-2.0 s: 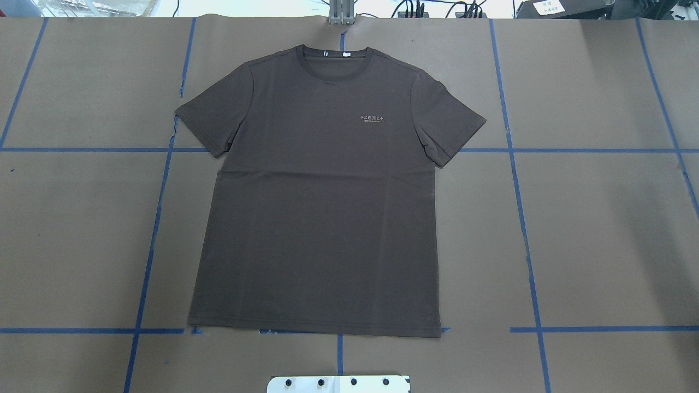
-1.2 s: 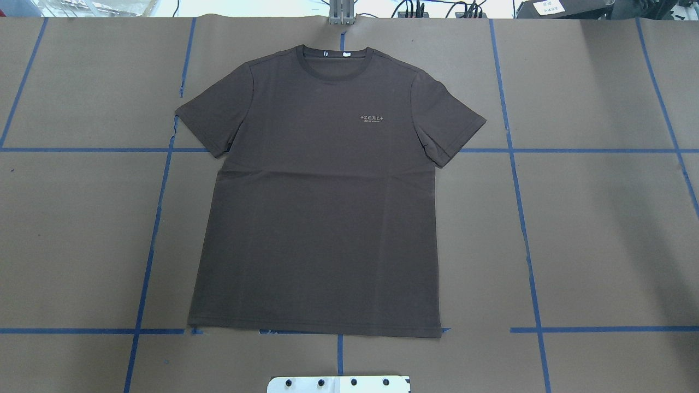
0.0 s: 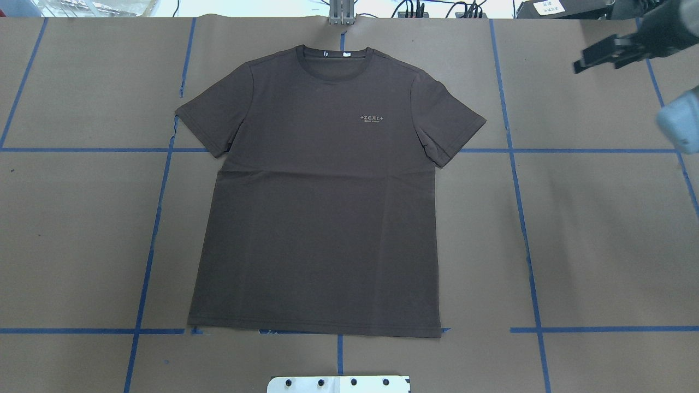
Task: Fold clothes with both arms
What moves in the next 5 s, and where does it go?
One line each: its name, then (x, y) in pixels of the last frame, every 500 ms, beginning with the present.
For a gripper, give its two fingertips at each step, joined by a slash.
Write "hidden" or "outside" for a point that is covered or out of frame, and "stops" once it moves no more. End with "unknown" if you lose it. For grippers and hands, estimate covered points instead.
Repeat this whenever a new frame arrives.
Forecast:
robot's right gripper: (580, 69)/(618, 64) (487, 84)/(520, 84) (472, 107)/(497, 107) (474, 113)/(498, 112) (474, 118)/(497, 117) (473, 119)/(495, 119) (472, 120)/(493, 120) (472, 121)/(491, 120) (479, 121)/(481, 121) (468, 111)/(468, 111) (442, 92)/(442, 92)

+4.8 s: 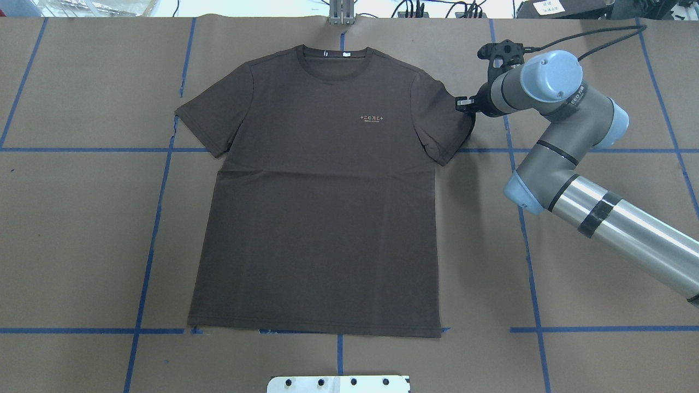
robot's left gripper: outside outside outside outside (65, 70)/(104, 81) (140, 83)/(162, 83) (157, 85)/(177, 86) (174, 101)/(187, 102) (177, 109)/(190, 109) (178, 110)/(189, 110) (189, 107)/(190, 107)
robot's right gripper: (460, 103)/(460, 103) (410, 90)/(410, 90) (381, 90)/(389, 91) (385, 77)/(422, 77) (447, 68)/(489, 63) (464, 69)/(507, 64) (466, 71)/(509, 66) stops

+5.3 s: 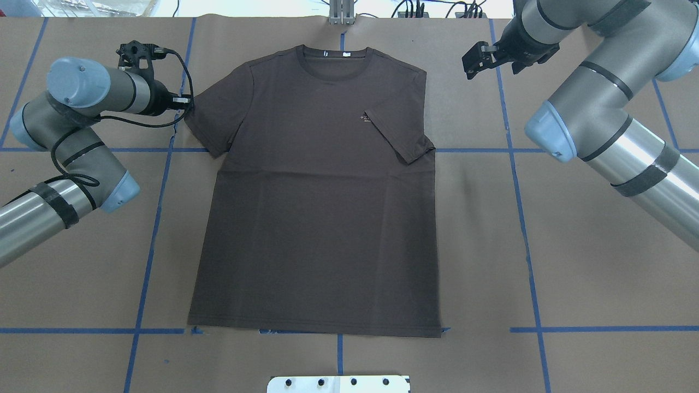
robot's left gripper: (214, 101)/(215, 101) (267, 107)/(268, 107) (272, 110)/(279, 109) (246, 116)/(282, 115) (223, 143)/(262, 144) (200, 208)/(240, 209) (183, 273)/(222, 272) (194, 310)/(220, 308) (184, 313)/(209, 312) stops
robot's right gripper: (470, 75)/(512, 70) (470, 76)/(512, 71) (468, 77)/(510, 71) (447, 90)/(490, 88) (401, 164)/(446, 172) (398, 251)/(443, 265) (402, 283)/(450, 296) stops

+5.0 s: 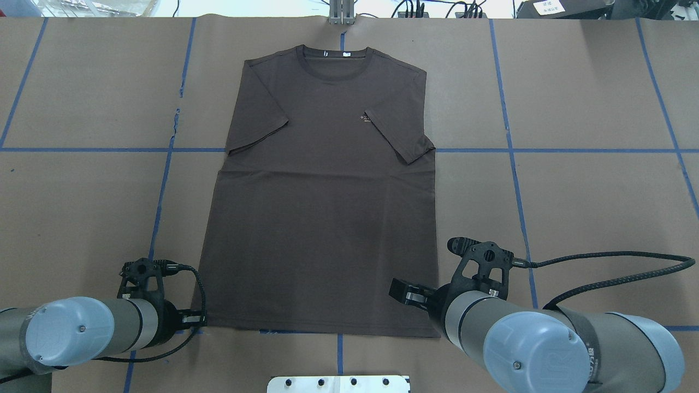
dark brown T-shirt: (322, 196) (322, 196) (322, 196) (322, 196) (322, 196) (322, 196) (322, 196) (322, 196) (323, 197) (324, 215) (323, 250)
robot's left gripper: (186, 318)/(206, 317) (197, 317)/(198, 317) (200, 316)/(201, 316) (203, 316)/(203, 316) (203, 316)/(204, 316) (203, 316)/(204, 316) (204, 316)/(204, 316) (204, 316)/(204, 316) (204, 317)/(205, 317) (195, 335)/(196, 335) (150, 366)/(151, 366)
robot's right gripper: (402, 286)/(448, 300) (402, 289)/(448, 302) (413, 310)/(448, 321) (420, 322)/(455, 331) (422, 328)/(454, 336) (423, 331)/(452, 338) (424, 330)/(452, 337) (429, 330)/(443, 333) (434, 328)/(434, 328) (456, 327)/(457, 327) (503, 341)/(504, 341)

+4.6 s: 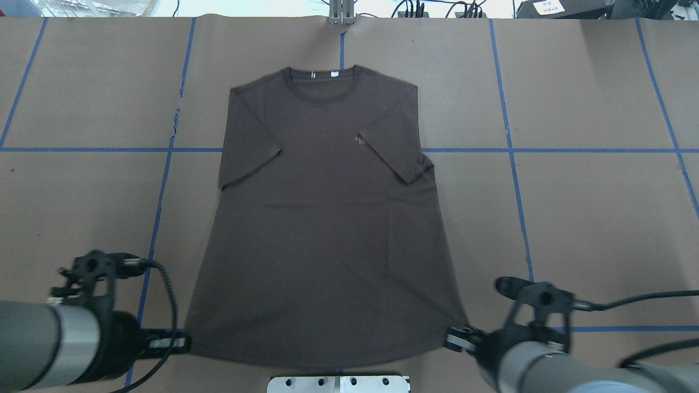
dark brown T-shirt: (324, 224) (322, 261) (322, 244) (321, 222) (321, 204) stops
robot's left gripper: (179, 350)/(180, 350) (157, 353)/(158, 353) (178, 251)/(179, 251) (197, 185)/(198, 185) (200, 156)/(201, 156) (205, 154)/(206, 154) (206, 156)/(206, 156) (205, 157)/(206, 157) (201, 155)/(212, 155) (173, 163)/(212, 168) (172, 225)/(212, 227)
robot's right gripper: (478, 336)/(478, 336) (495, 328)/(495, 328) (457, 224)/(457, 225) (429, 157)/(429, 157) (425, 141)/(425, 141) (423, 142)/(423, 142) (425, 144)/(426, 144) (426, 143)/(426, 143) (424, 142)/(433, 144) (413, 132)/(452, 134) (412, 130)/(452, 132)

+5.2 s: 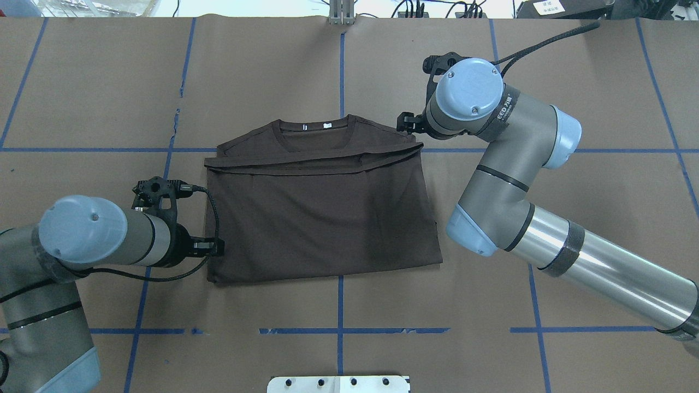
dark brown T-shirt: (321, 202) (321, 202) (321, 202) (321, 202) (311, 194) (290, 177) (271, 156) (257, 143) (252, 138) stops
robot's left gripper: (186, 247)/(220, 247) (201, 269)/(222, 269) (204, 273)/(221, 273) (212, 274)/(213, 274) (191, 231)/(192, 231) (164, 144)/(165, 144) (173, 70)/(173, 70) (156, 56)/(168, 59) (140, 67)/(175, 76) stops
robot's right gripper: (412, 130)/(452, 132) (412, 131)/(453, 133) (413, 131)/(453, 133) (413, 131)/(453, 133) (413, 131)/(453, 133) (412, 131)/(453, 133) (411, 130)/(452, 132) (404, 129)/(445, 132) (362, 118)/(398, 127) (330, 129)/(353, 136) (326, 139)/(346, 144)

